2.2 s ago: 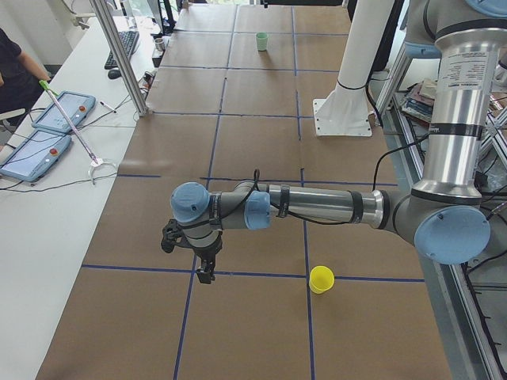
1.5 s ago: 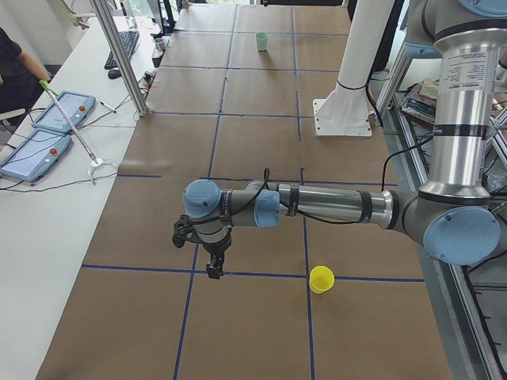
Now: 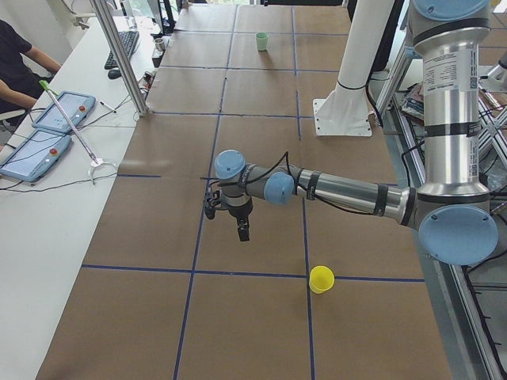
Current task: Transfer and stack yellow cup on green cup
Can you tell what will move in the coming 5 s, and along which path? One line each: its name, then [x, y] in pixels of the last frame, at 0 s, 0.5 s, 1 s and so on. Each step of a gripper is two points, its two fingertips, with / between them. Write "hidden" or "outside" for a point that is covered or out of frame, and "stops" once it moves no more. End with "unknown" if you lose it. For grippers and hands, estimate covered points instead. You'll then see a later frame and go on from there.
yellow cup: [321, 279] [321, 279] [321, 279] [321, 279] [321, 279] [321, 279] [321, 279] [321, 279] [321, 279] [317, 284] [309, 292]
robot's left gripper: [247, 240]/[245, 218] [265, 240]/[253, 225] [280, 241]/[259, 234] [295, 247]/[271, 247] [314, 252]/[289, 256] [323, 258]/[298, 264] [326, 262]/[302, 268] [328, 269]/[304, 275] [330, 275]/[305, 281] [331, 285]/[308, 291] [332, 302]/[313, 307]

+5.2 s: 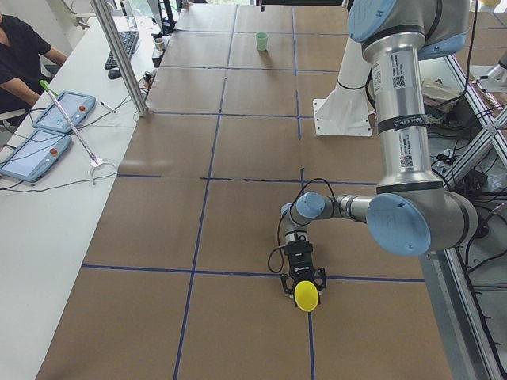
yellow cup: [307, 295] [246, 259] [219, 217] [210, 171] [201, 126] [226, 107] [246, 94] [252, 92] [257, 89] [260, 88] [262, 87]
robot's left gripper: [319, 305]/[298, 307] [259, 281]/[241, 278] [206, 223]/[195, 216] [188, 167]/[183, 156] [201, 137]/[203, 126] [225, 114]/[231, 104] [243, 100]/[251, 92] [246, 96]/[255, 89] [252, 96]/[261, 90] [255, 95]/[264, 89] [256, 94]/[265, 87]
robot's right gripper: [263, 15]/[258, 10] [262, 16]/[258, 11] [260, 16]/[256, 12] [259, 17]/[254, 12] [258, 18]/[253, 14] [252, 23]/[248, 19] [247, 35]/[244, 31] [249, 53]/[248, 49] [250, 66]/[250, 61] [256, 75]/[255, 70] [258, 81]/[257, 76]

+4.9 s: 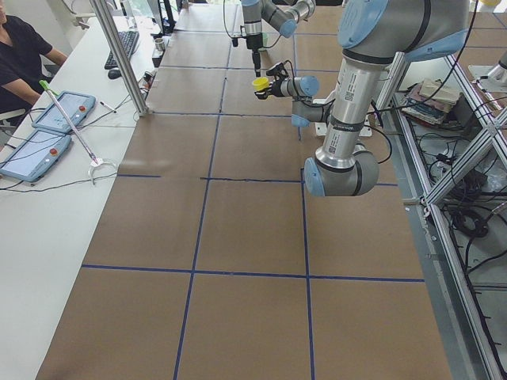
yellow cup: [261, 87] [262, 86] [262, 86] [263, 89] [264, 91] [263, 90] [258, 79] [251, 62] [244, 45] [245, 38] [252, 38]
robot's right gripper: [259, 79]/[257, 74] [259, 83]/[258, 79] [262, 86]/[260, 81] [263, 87]/[261, 84] [262, 87]/[262, 86] [261, 86]/[261, 86] [260, 84]/[260, 84] [251, 76]/[251, 76] [243, 46]/[243, 46] [249, 22]/[249, 22] [260, 21]/[260, 20]

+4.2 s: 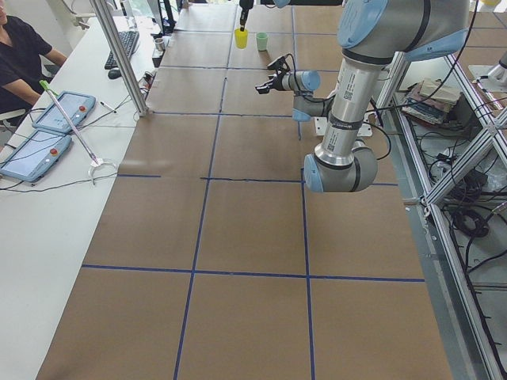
yellow cup: [241, 38] [248, 38] [254, 38] [261, 38] stops
robot's left gripper: [257, 89]/[269, 79] [257, 88]/[269, 79] [257, 88]/[270, 78] [257, 88]/[270, 79] [257, 85]/[270, 75] [248, 90]/[259, 79] [236, 119]/[244, 104] [218, 161]/[227, 144] [196, 209]/[209, 190] [187, 256]/[202, 231] [210, 279]/[217, 250]
robot's right gripper: [243, 34]/[243, 34] [255, 20]/[255, 20] [260, 21]/[260, 21] [261, 22]/[261, 21] [261, 23]/[262, 17] [255, 23]/[256, 16] [248, 16]/[249, 10] [247, 10]/[247, 4] [249, 12]/[249, 5] [250, 15]/[251, 9] [252, 16]/[252, 10]

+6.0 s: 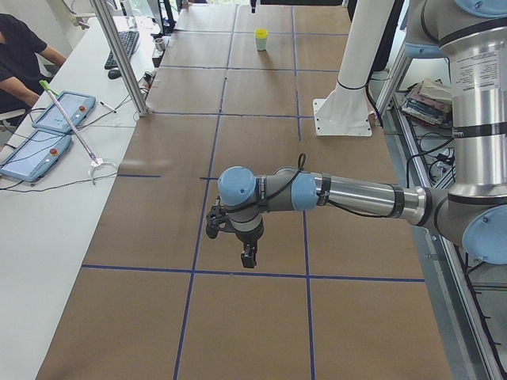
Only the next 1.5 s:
robot's left gripper: [252, 263]/[257, 236] [260, 269]/[264, 241] [261, 272]/[265, 245] [256, 271]/[261, 243]

